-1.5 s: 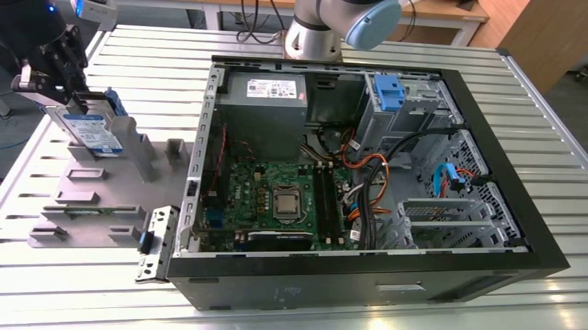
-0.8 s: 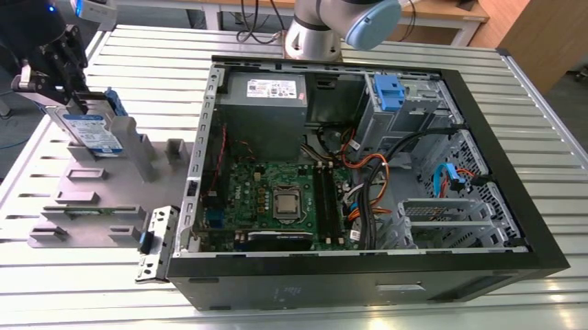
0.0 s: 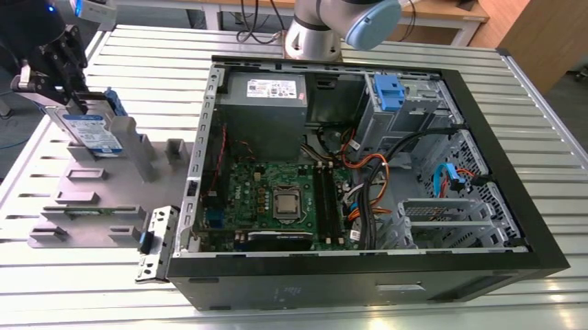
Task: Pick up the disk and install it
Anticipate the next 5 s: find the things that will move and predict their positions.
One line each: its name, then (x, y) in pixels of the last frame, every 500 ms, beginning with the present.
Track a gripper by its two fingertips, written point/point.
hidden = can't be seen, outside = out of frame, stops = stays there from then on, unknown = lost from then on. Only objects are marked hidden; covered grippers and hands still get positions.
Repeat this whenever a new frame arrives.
hard disk in blue caddy: (94, 126) (94, 126) (94, 126) (94, 126) (93, 126) (92, 125) (92, 124) (91, 123) (89, 120) (88, 117) (86, 113)
black robot gripper: (80, 113)/(84, 103) (80, 113)/(84, 103) (80, 113)/(84, 103) (80, 113)/(84, 103) (79, 112)/(84, 102) (78, 111)/(83, 101) (77, 110)/(82, 100) (76, 109)/(81, 99) (74, 106)/(78, 96) (71, 102)/(76, 92) (68, 99)/(73, 89)

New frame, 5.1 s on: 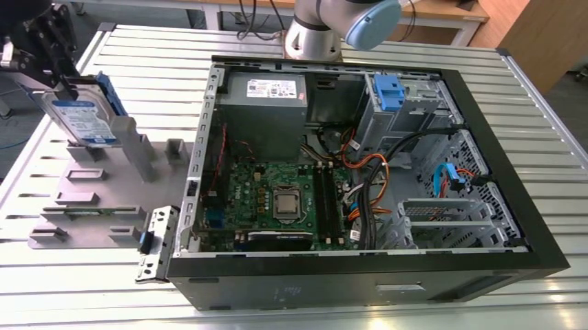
hard disk in blue caddy: (85, 113) (82, 105) (78, 98) (76, 94) (74, 90) (72, 86) (70, 82) (68, 79) (67, 77) stops
black robot gripper: (68, 98)/(73, 88) (62, 89)/(67, 80) (56, 81)/(61, 72) (53, 76)/(57, 67) (49, 72)/(54, 63) (46, 68)/(51, 58) (43, 63)/(47, 54) (40, 60)/(45, 51) (39, 58)/(43, 48) stops

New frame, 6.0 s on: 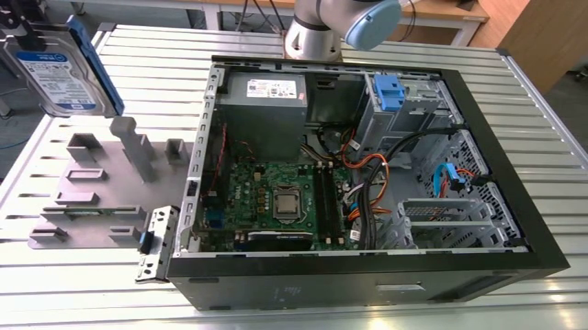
hard disk in blue caddy: (62, 71) (61, 68) (60, 66) (60, 64) (57, 60) (55, 57) (53, 53) (51, 49) (49, 46) (48, 43) (46, 39)
black robot gripper: (33, 49)/(38, 40) (31, 47)/(36, 38) (30, 44)/(34, 35) (28, 42)/(33, 33) (25, 38)/(30, 28) (22, 33)/(27, 24) (19, 28)/(24, 19) (16, 24)/(21, 15) (14, 20)/(18, 11) (11, 15)/(16, 7) (8, 11)/(13, 3)

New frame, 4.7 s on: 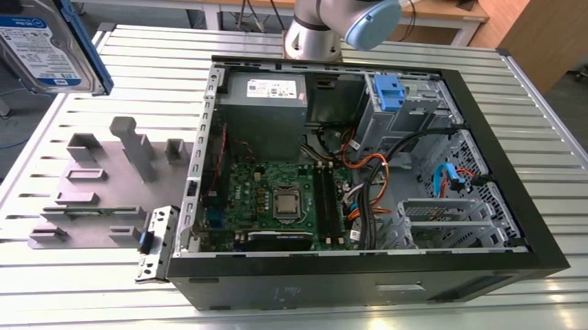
hard disk in blue caddy: (47, 41) (45, 37) (42, 33) (39, 27) (36, 22) (34, 17) (32, 15) (31, 13) (31, 13) (29, 10) (28, 7)

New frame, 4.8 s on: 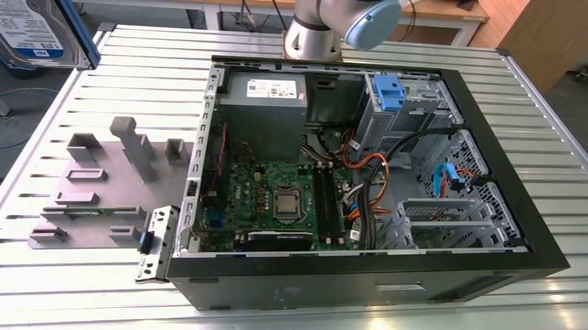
hard disk in blue caddy: (28, 8) (27, 6) (26, 4) (26, 3) (26, 2) (28, 2) (32, 2) (37, 2) (44, 3) (51, 3) (58, 3)

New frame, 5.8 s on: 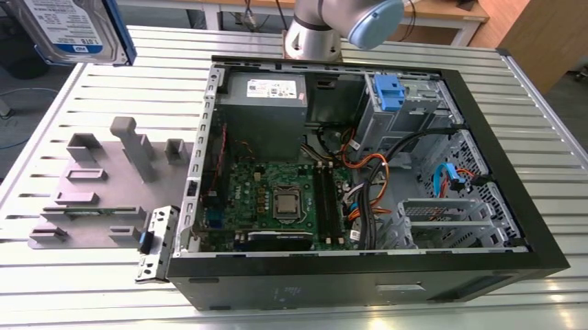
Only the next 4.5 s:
hard disk in blue caddy: (69, 4) (77, 4) (84, 5) (92, 5) (101, 5) (111, 5) (121, 6) (130, 6) (140, 7) (150, 7)

